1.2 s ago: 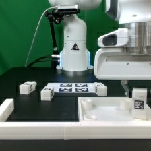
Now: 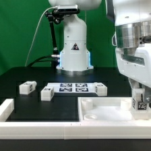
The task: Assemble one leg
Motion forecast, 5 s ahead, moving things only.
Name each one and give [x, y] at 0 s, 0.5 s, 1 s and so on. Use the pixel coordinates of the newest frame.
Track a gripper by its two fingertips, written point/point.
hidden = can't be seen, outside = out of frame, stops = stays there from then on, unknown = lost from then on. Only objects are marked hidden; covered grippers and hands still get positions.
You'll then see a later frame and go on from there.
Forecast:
gripper: [139, 96]/[145, 100] [131, 95]/outside [127, 97]/outside [128, 98]/[150, 97] [133, 98]/[146, 98] [134, 98]/[146, 99] [137, 97]/[144, 100] [136, 96]/[146, 101] [130, 95]/outside [128, 96]/outside [126, 97]/outside

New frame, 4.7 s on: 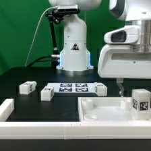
white table leg with tags: [141, 104] [141, 104] [140, 104] [138, 104] [140, 104] [140, 104] [141, 104] [141, 104] [141, 104] [141, 104] [137, 104]
white square tabletop: [114, 111] [114, 111] [113, 111] [114, 111] [114, 111] [114, 111] [114, 111] [114, 111] [114, 111] [114, 111] [111, 111]
gripper: [128, 96]/outside [127, 97]/outside [134, 97]/[147, 97] [134, 96]/[147, 97] [138, 96]/[146, 98] [134, 94]/[150, 99] [129, 95]/outside [127, 97]/outside [131, 98]/outside [137, 98]/[149, 97] [133, 97]/[147, 98]

